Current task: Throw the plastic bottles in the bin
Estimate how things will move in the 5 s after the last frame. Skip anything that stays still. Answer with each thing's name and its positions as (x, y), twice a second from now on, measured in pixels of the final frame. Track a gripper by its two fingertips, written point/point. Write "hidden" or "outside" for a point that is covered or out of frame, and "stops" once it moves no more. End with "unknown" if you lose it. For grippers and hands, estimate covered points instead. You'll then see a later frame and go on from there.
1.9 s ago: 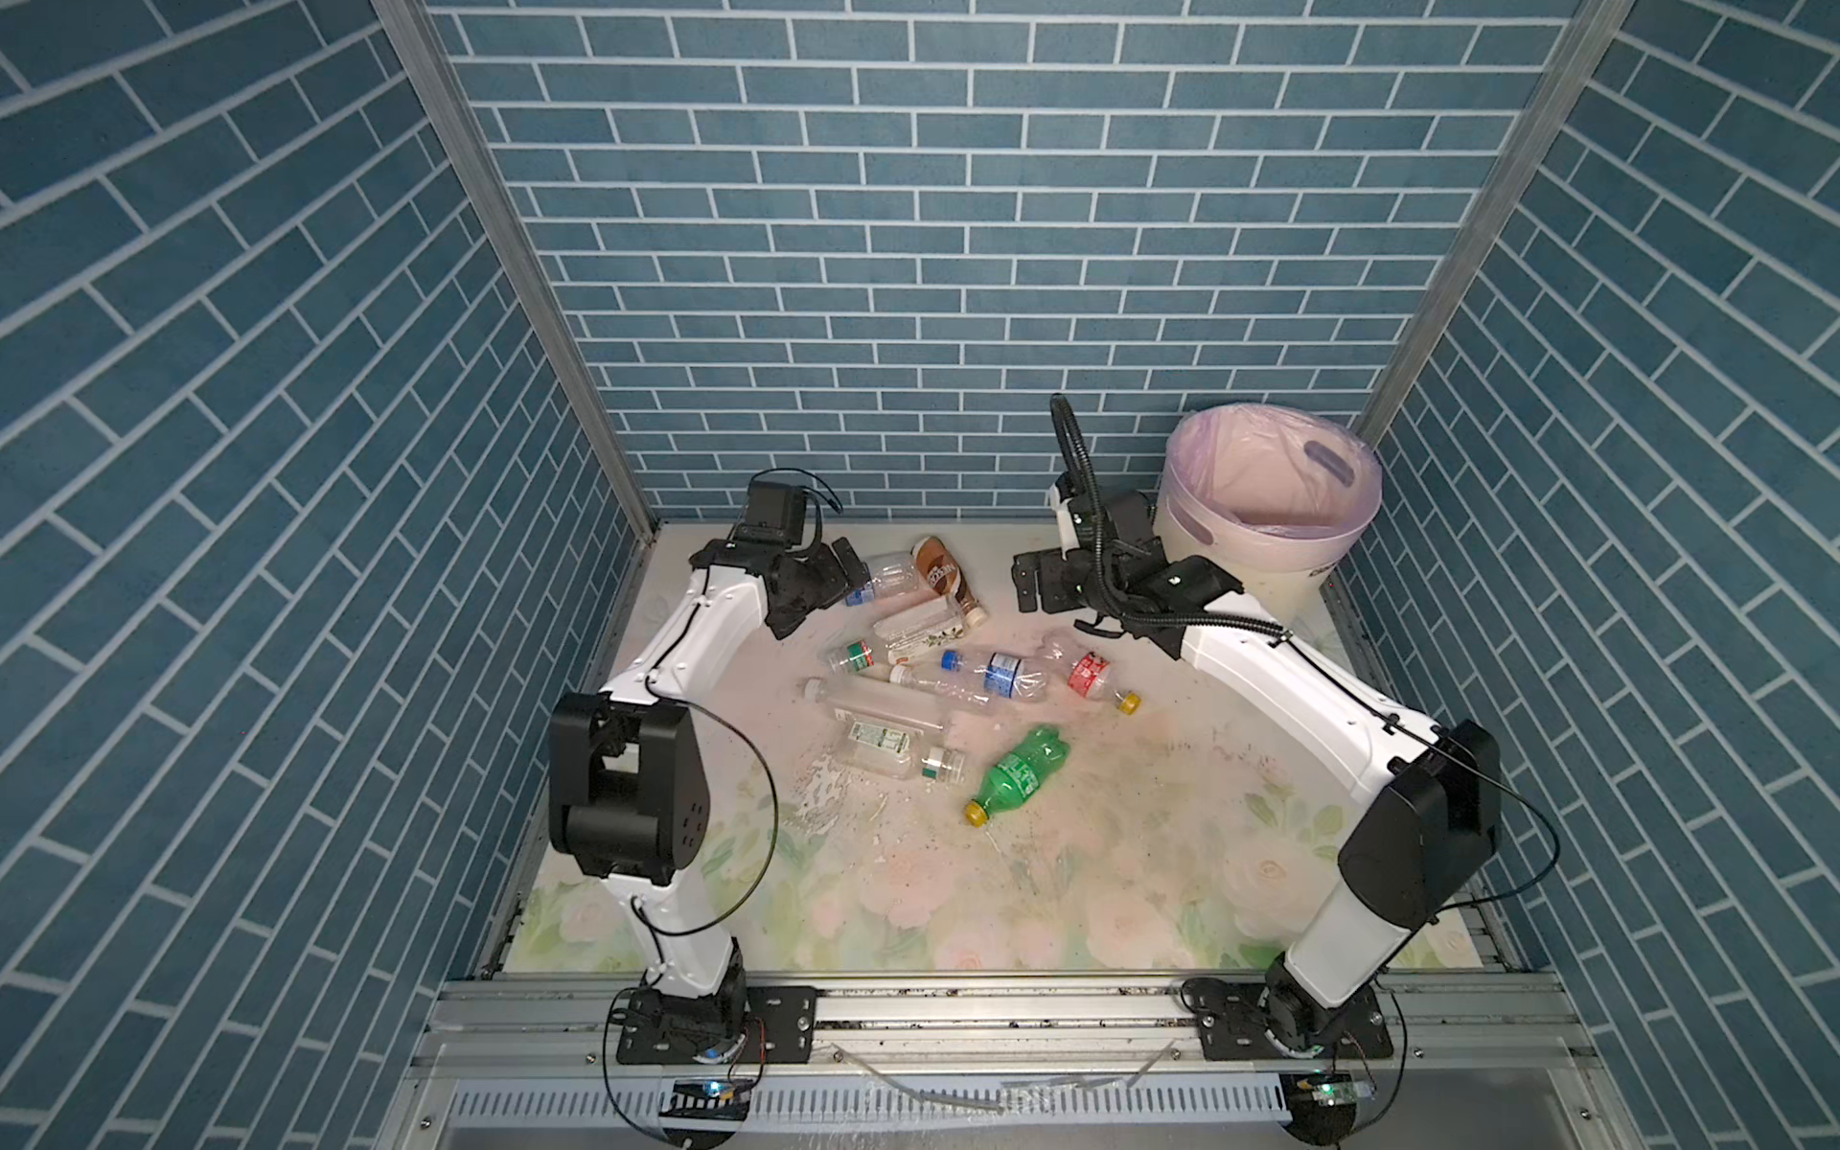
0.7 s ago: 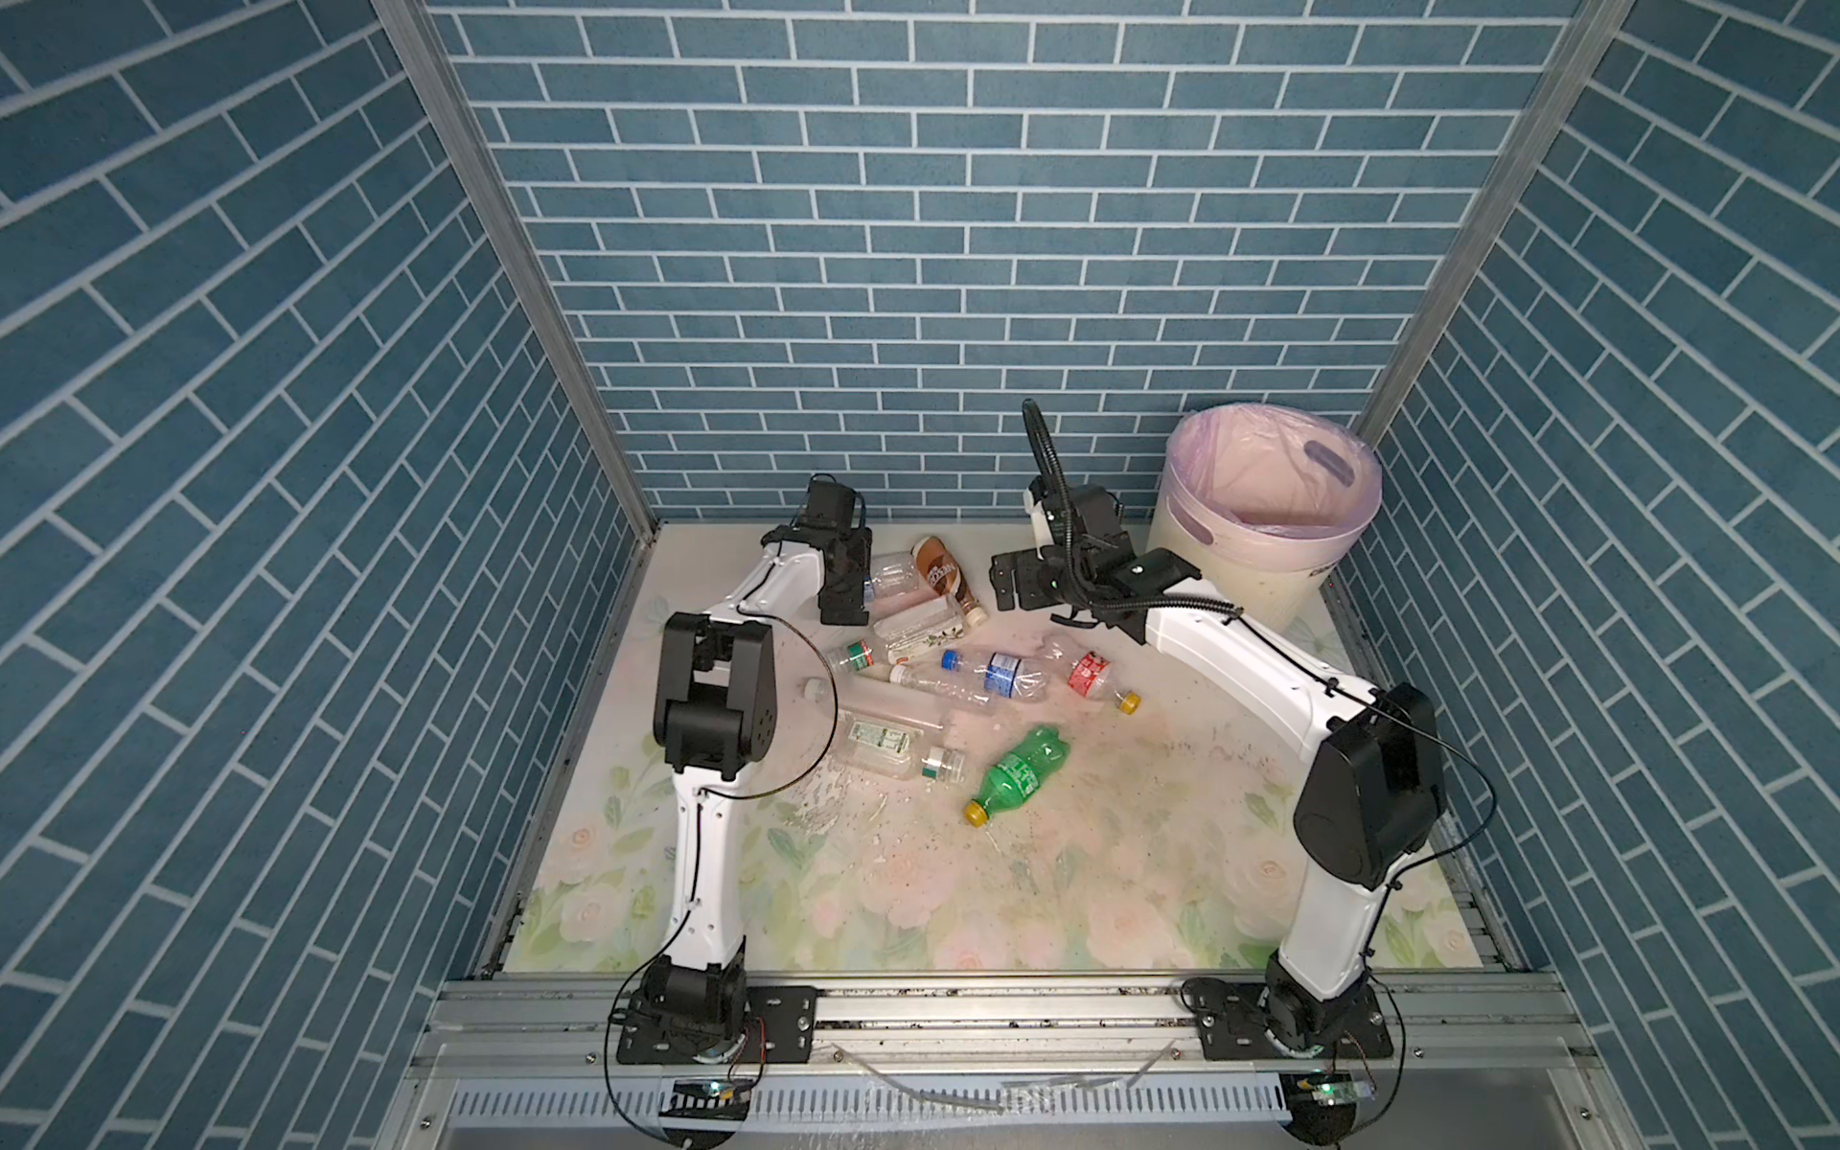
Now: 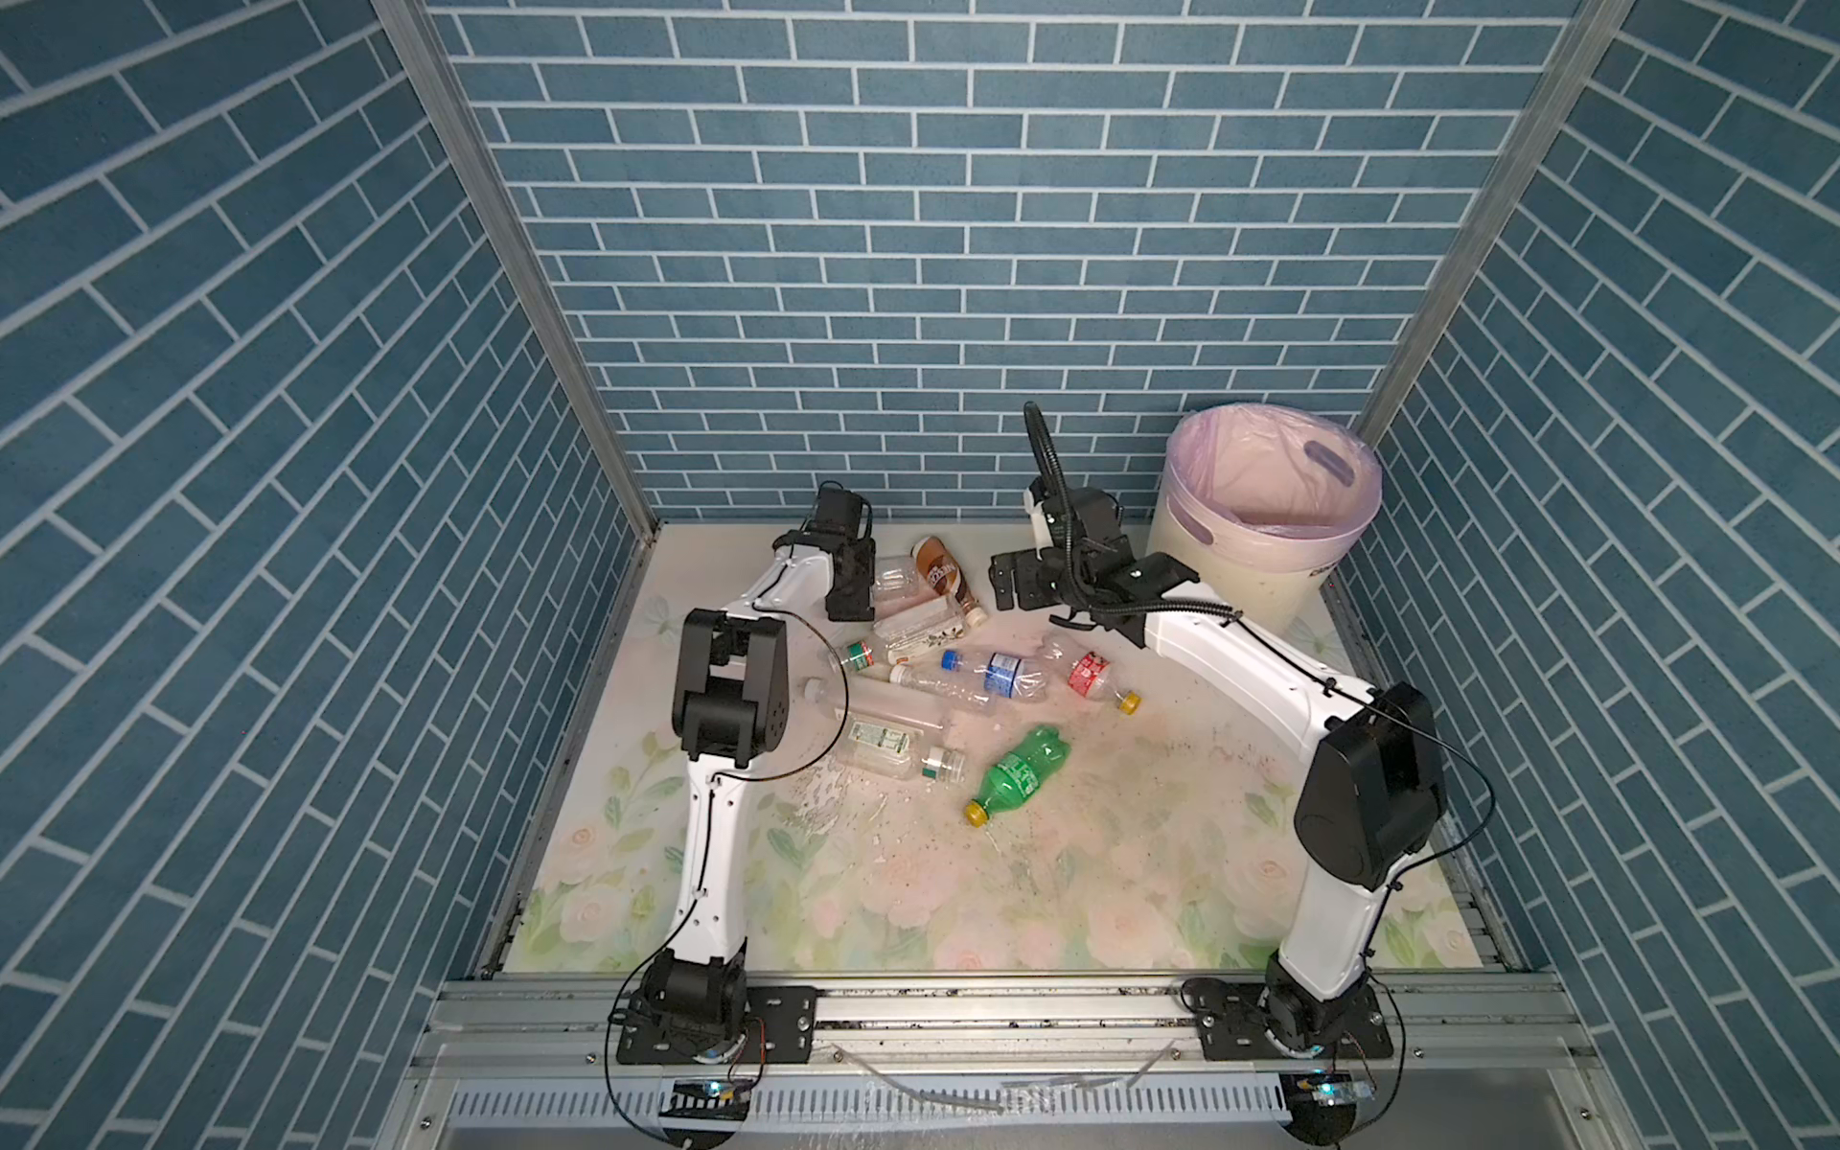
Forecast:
blue-label bottle with white cap: (877, 581) (871, 586) (903, 532) (951, 507) (1000, 513) (1020, 511) (1024, 505) (1100, 471) (1284, 378) (1400, 316) hidden
robot's left gripper: (865, 611)/(866, 565) (855, 610)/(859, 571) (862, 542)/(883, 504) (950, 505)/(987, 487) (989, 510)/(1027, 497) (1002, 506)/(1039, 491) (991, 511)/(1043, 486) (941, 450)/(995, 422) (1021, 472)/(1091, 480) (1005, 477)/(1081, 498) (930, 494)/(1003, 490)
robot's right gripper: (991, 573)/(1057, 561) (1000, 572)/(1068, 563) (998, 564)/(1060, 555) (1007, 558)/(1059, 545) (999, 549)/(1046, 532) (997, 546)/(1033, 535) (1001, 542)/(1029, 534) (1058, 542)/(1094, 536) (1324, 377)/(1397, 377) (1251, 454)/(1340, 461) (1288, 410)/(1388, 424)

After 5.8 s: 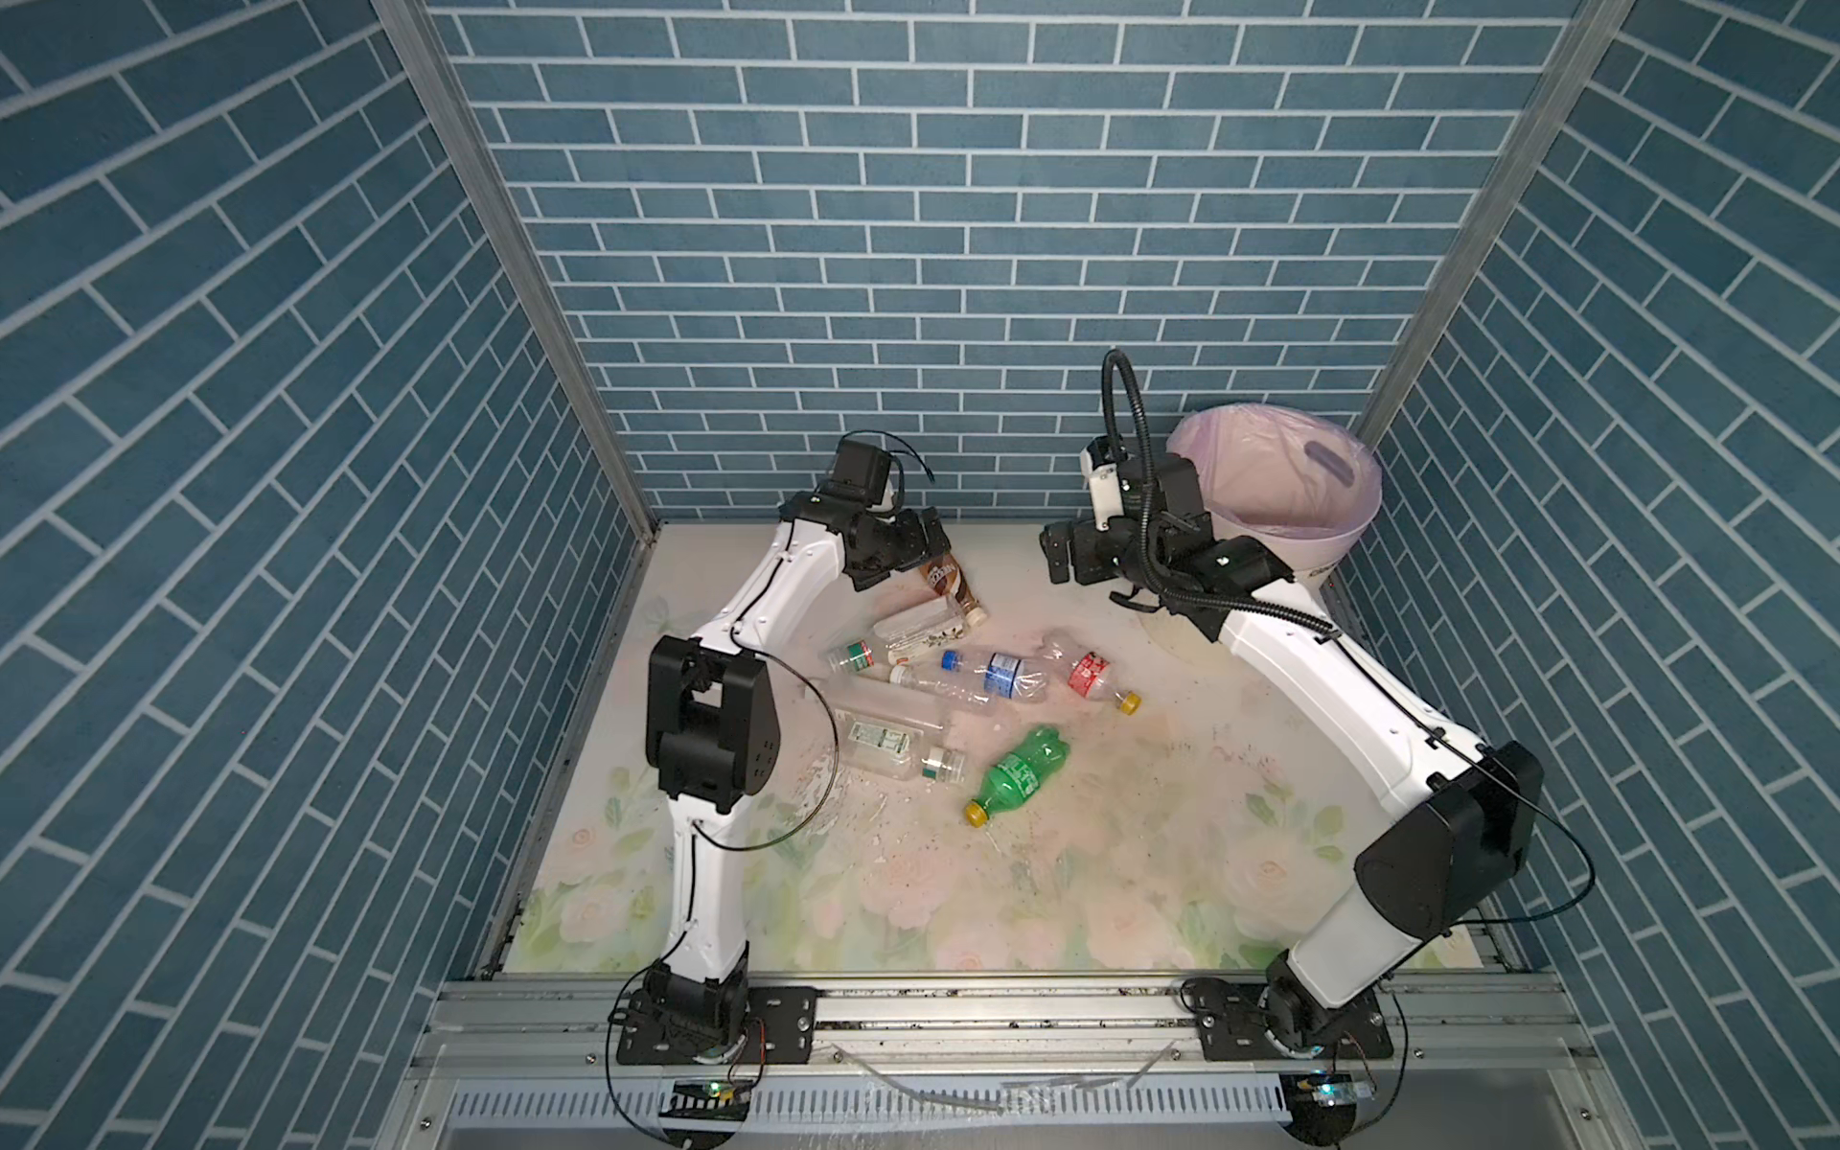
brown coffee bottle: (943, 572) (943, 572) (943, 572) (945, 570) (949, 566) (992, 489) (1009, 512) (1023, 510) (1038, 508) (1084, 484) (1258, 377)
robot's left gripper: (892, 570)/(948, 544) (910, 571)/(958, 539) (912, 585)/(956, 553) (924, 573)/(948, 555) (933, 551)/(957, 533) (974, 462)/(1006, 446) (994, 484)/(1027, 472) (1009, 483)/(1042, 469) (1012, 485)/(1046, 468) (989, 480)/(1046, 452) (968, 447)/(1025, 418)
robot's right gripper: (1044, 538)/(1116, 521) (1031, 550)/(1100, 533) (1030, 559)/(1097, 542) (1044, 566)/(1111, 552) (1046, 574)/(1113, 566) (1039, 568)/(1103, 563) (1032, 548)/(1090, 549) (1019, 541)/(1059, 546) (1015, 546)/(1036, 548) (1041, 545)/(1061, 547) (1187, 428)/(1218, 426)

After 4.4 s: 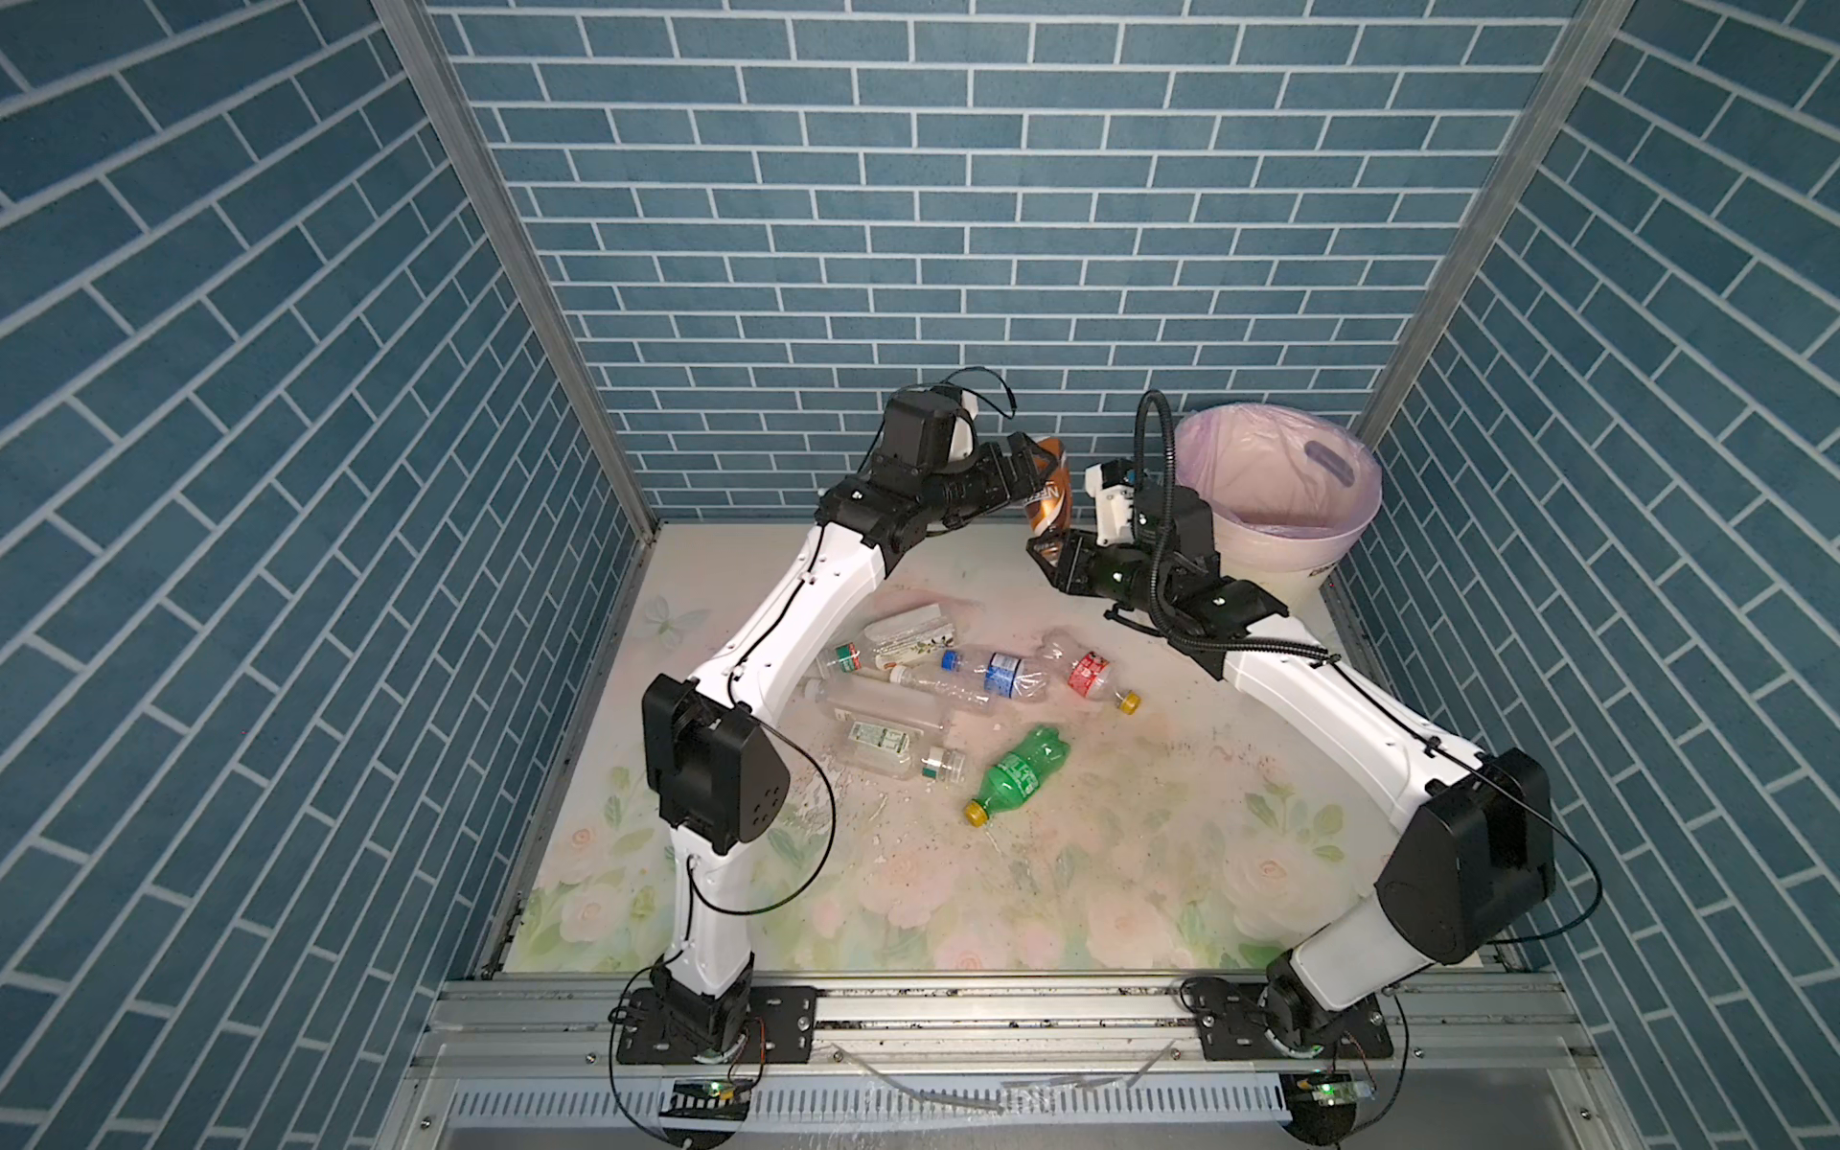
brown coffee bottle: (1049, 506) (1223, 398) (1397, 290) hidden hidden hidden hidden hidden hidden hidden hidden
robot's left gripper: (997, 488)/(1053, 460) (968, 448)/(1025, 419) (977, 459)/(1033, 430) (981, 470)/(1037, 443) (989, 484)/(1046, 457) (964, 544)/(1024, 520) (891, 657)/(950, 627) (874, 677)/(910, 619) (882, 656)/(903, 591) (893, 656)/(908, 592) (897, 663)/(908, 608)
robot's right gripper: (1029, 545)/(1048, 548) (1138, 475)/(1165, 474) (1329, 365)/(1368, 366) (1260, 449)/(1352, 462) (1277, 428)/(1372, 442) (1212, 461)/(1301, 470) (1066, 582)/(1143, 571) (1017, 619)/(1085, 597) (1008, 644)/(1070, 612) stops

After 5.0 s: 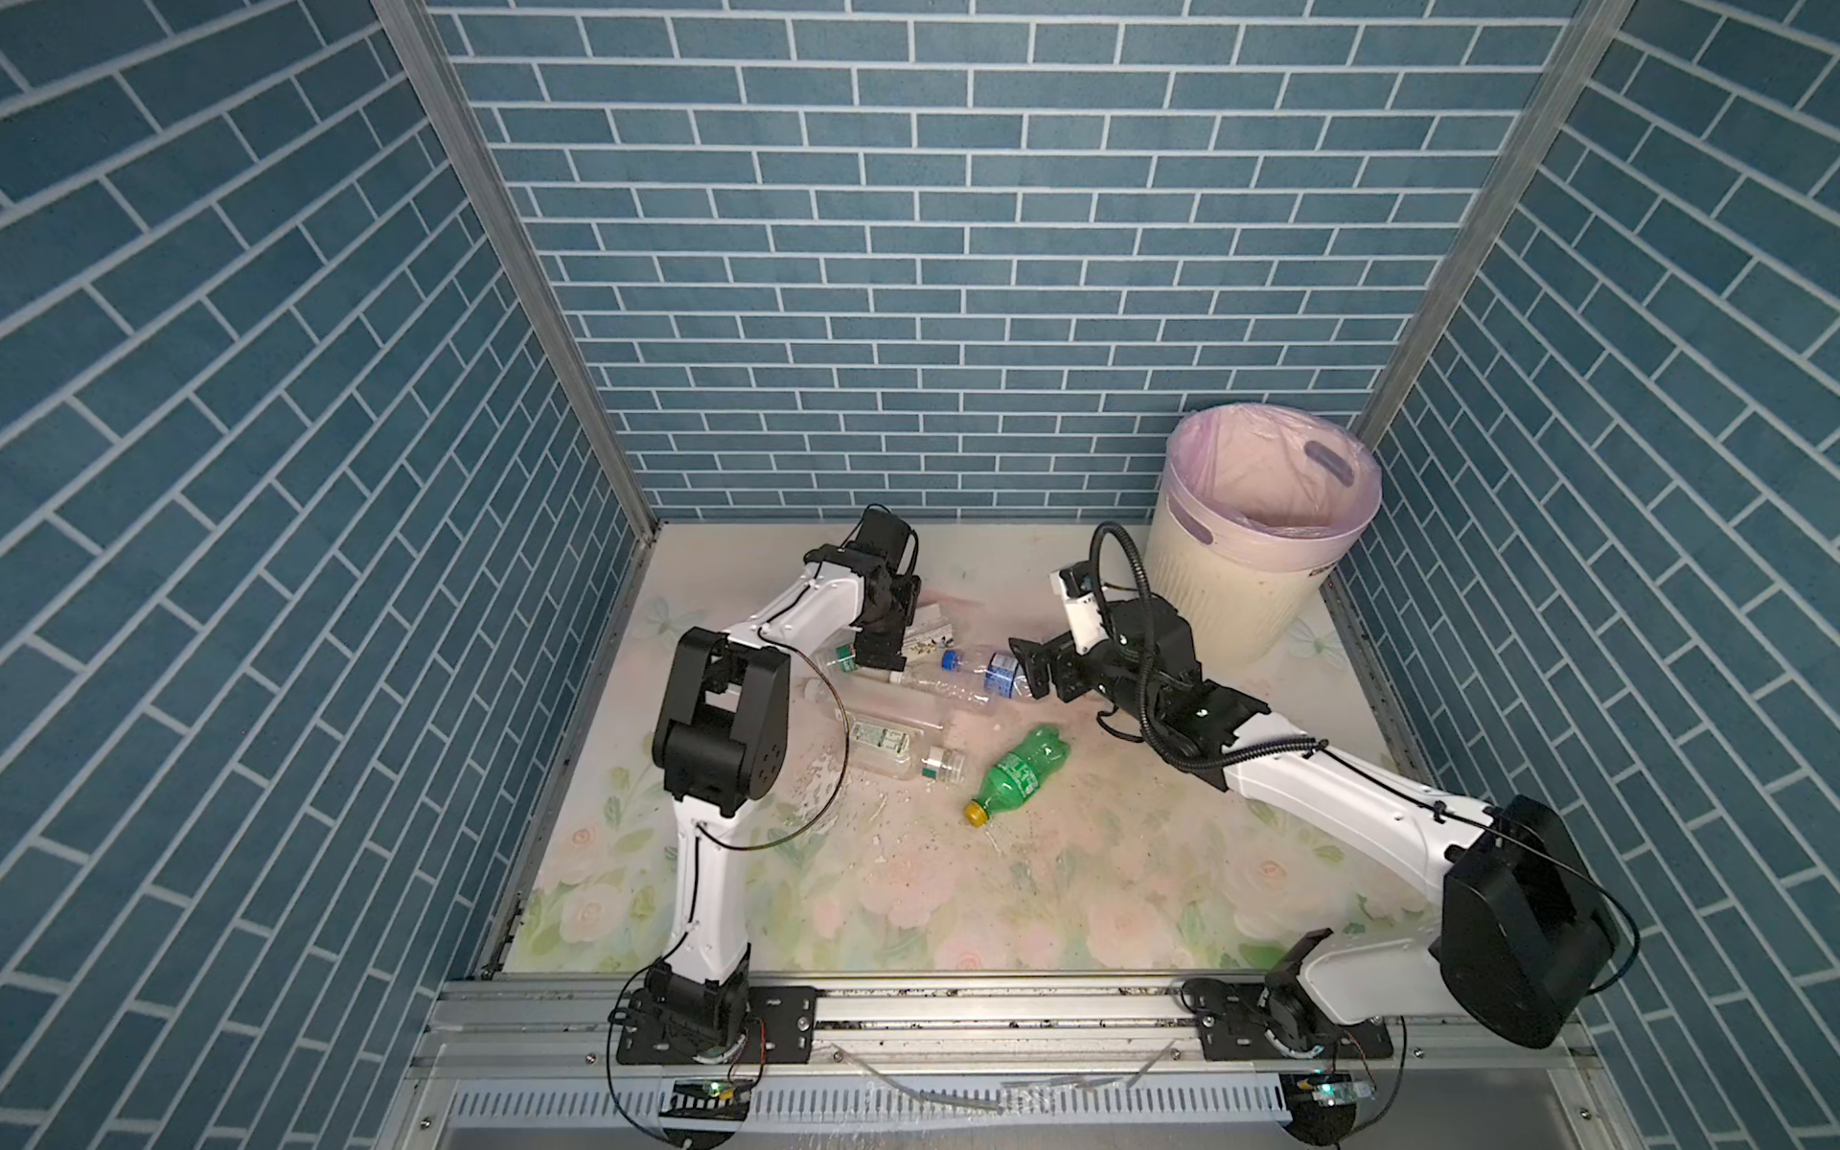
clear bottle with red-and-white label and green neck: (897, 638) (894, 638) (902, 614) (920, 566) (949, 535) (963, 526) (959, 526) (955, 523) (960, 520) (1006, 511) hidden
robot's left gripper: (897, 663)/(908, 608) (901, 667)/(909, 622) (899, 645)/(912, 607) (915, 580)/(932, 552) (947, 555)/(968, 533) (963, 563)/(986, 546) (960, 564)/(983, 547) (955, 564)/(978, 544) (933, 562)/(964, 528) (924, 550)/(960, 513) (976, 539)/(1023, 525)
robot's right gripper: (1011, 643)/(1073, 610) (1015, 643)/(1076, 612) (1015, 642)/(1078, 612) (1011, 647)/(1073, 615) (1004, 607)/(1066, 586) (988, 584)/(1044, 573) (966, 584)/(1018, 575) (952, 580)/(995, 571) (957, 576)/(989, 571) (1004, 569)/(1039, 566) (1180, 474)/(1237, 469)

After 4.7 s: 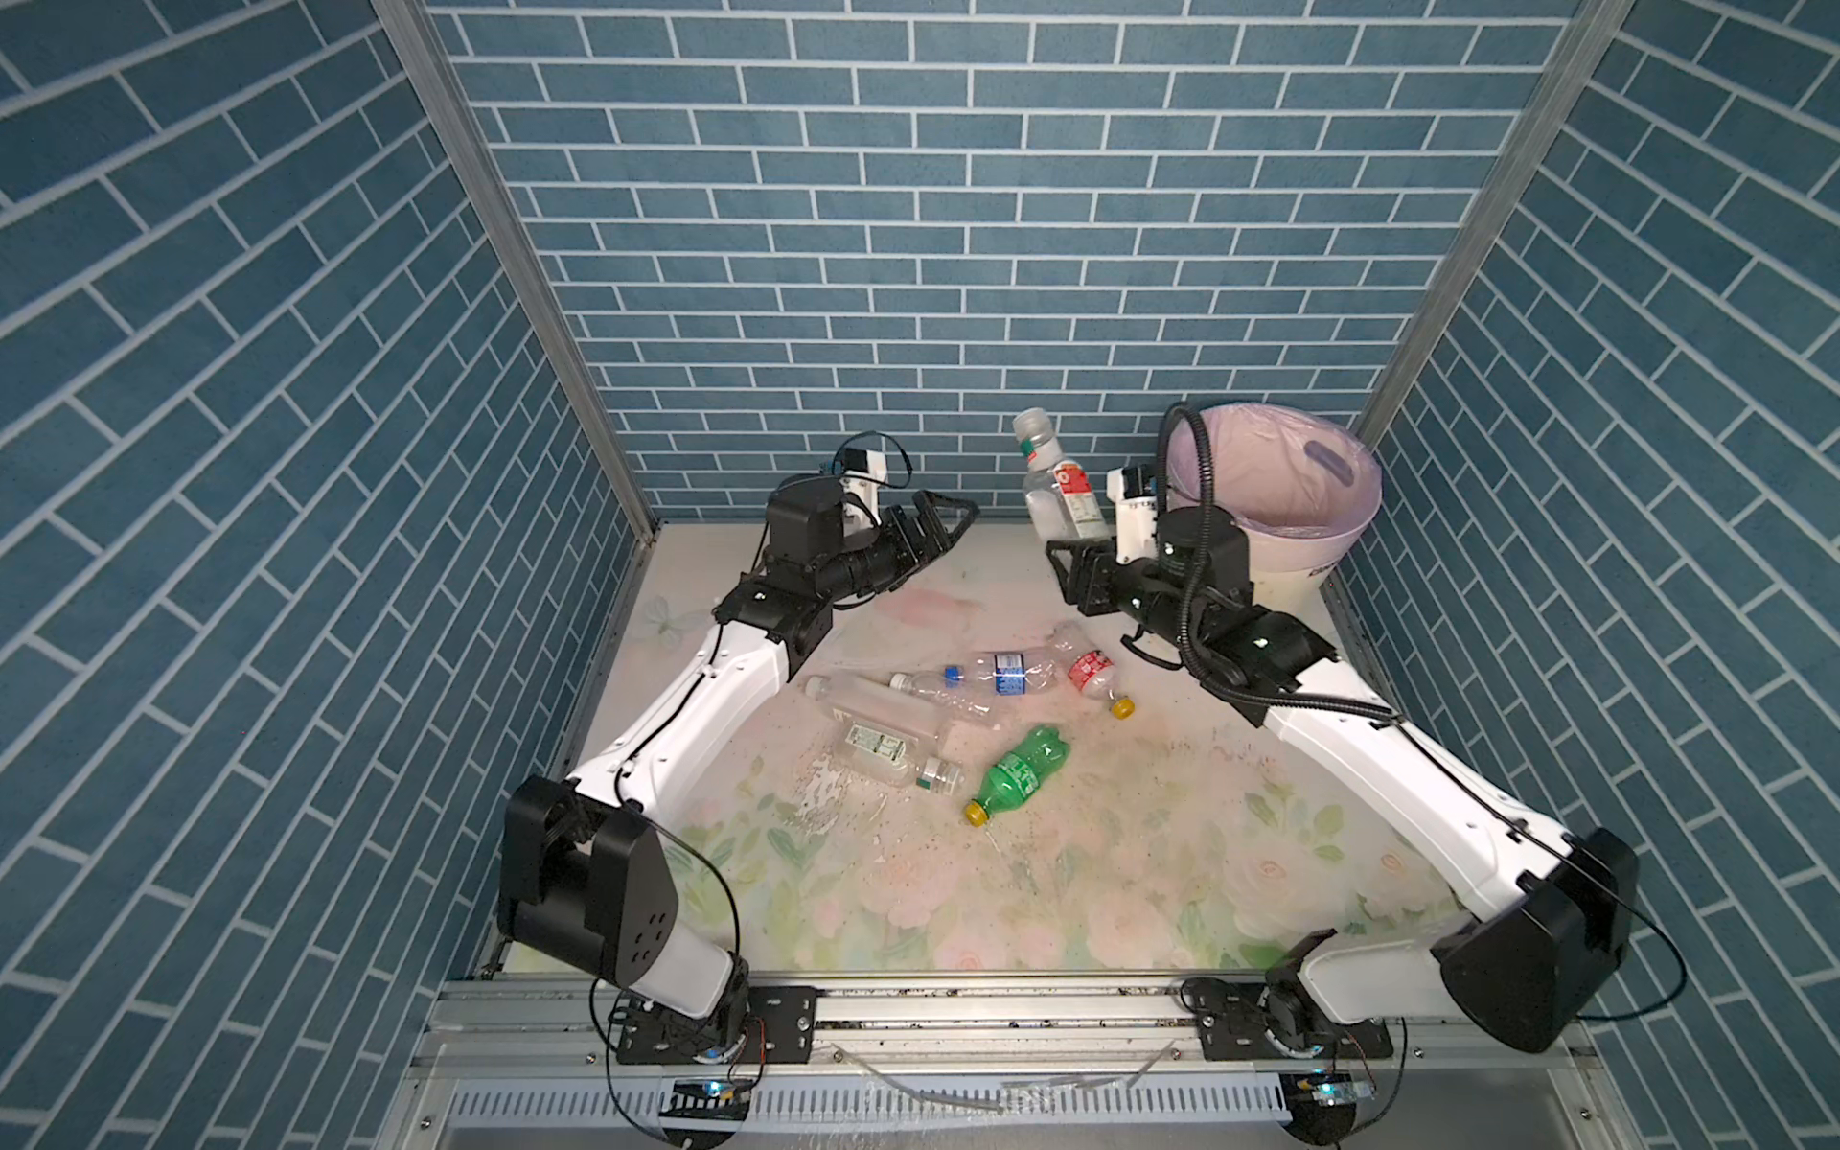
robot's left gripper: (937, 541)/(977, 509) (993, 546)/(1042, 539) (994, 549)/(1043, 544) (965, 547)/(1025, 547) (892, 579)/(959, 568) (805, 707)/(853, 650) (810, 724)/(846, 662) (826, 714)/(857, 656) (836, 724)/(862, 684) (834, 704)/(854, 671) (837, 679)/(859, 647)
robot's right gripper: (1052, 546)/(1093, 541) (1282, 443)/(1347, 445) (1263, 477)/(1354, 487) (1255, 469)/(1344, 485) (1131, 510)/(1211, 506) (995, 613)/(1058, 589) (966, 628)/(1026, 602) (969, 642)/(1028, 617) stops

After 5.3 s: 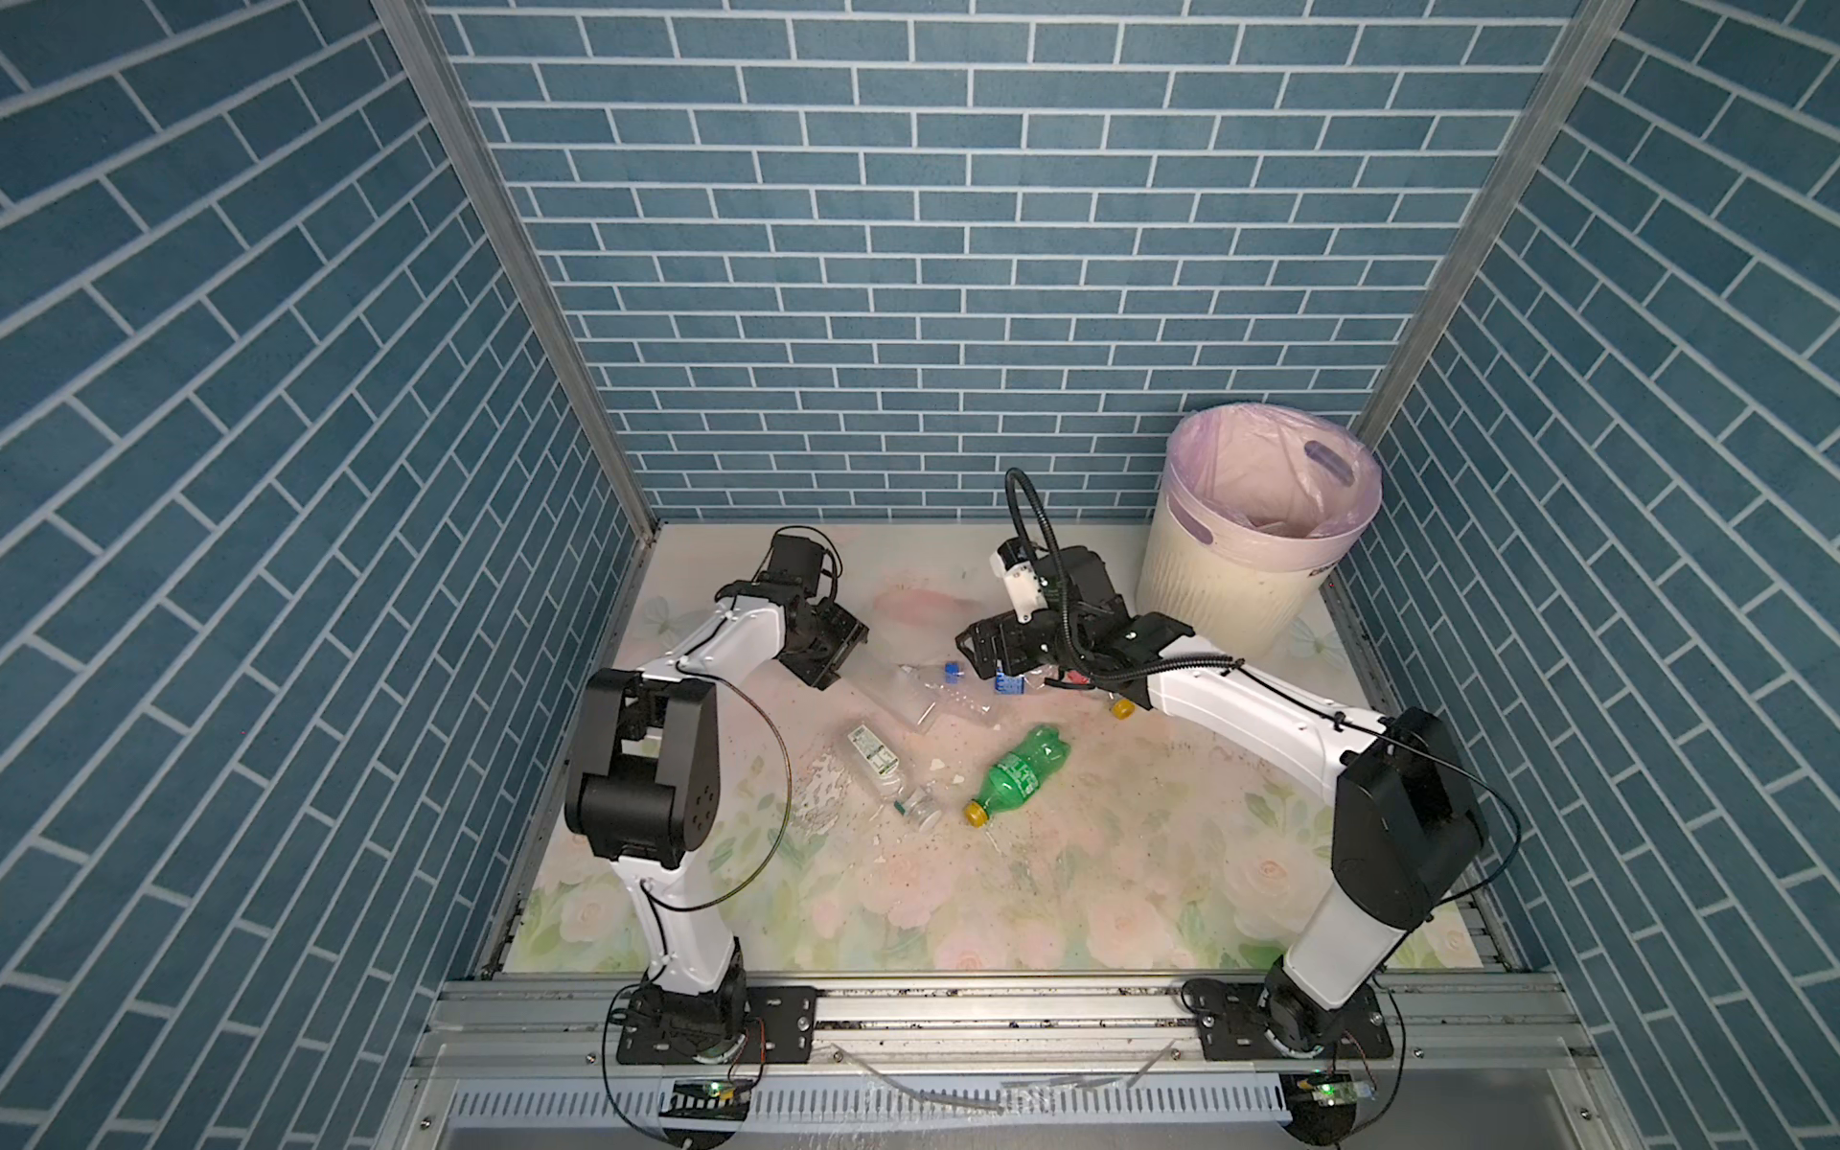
clear square bottle with cream label: (880, 681) (892, 636) (913, 594) (919, 584) (918, 579) (917, 578) (928, 580) (980, 560) (1140, 428) (1354, 316) hidden
robot's left gripper: (841, 672)/(863, 640) (853, 610)/(877, 582) (885, 569)/(910, 545) (900, 562)/(921, 538) (898, 561)/(918, 538) (899, 563)/(919, 539) (904, 576)/(937, 534) (895, 540)/(929, 500) (952, 502)/(997, 482) (963, 510)/(1010, 490) (968, 536)/(1013, 513)
robot's right gripper: (957, 642)/(1015, 622) (949, 631)/(1005, 615) (942, 595)/(994, 585) (922, 611)/(968, 603) (912, 609)/(944, 601) (913, 611)/(939, 603) (921, 613)/(947, 606) (964, 601)/(993, 595) (1125, 460)/(1166, 453) (1303, 399)/(1358, 403) (1273, 416)/(1369, 425)

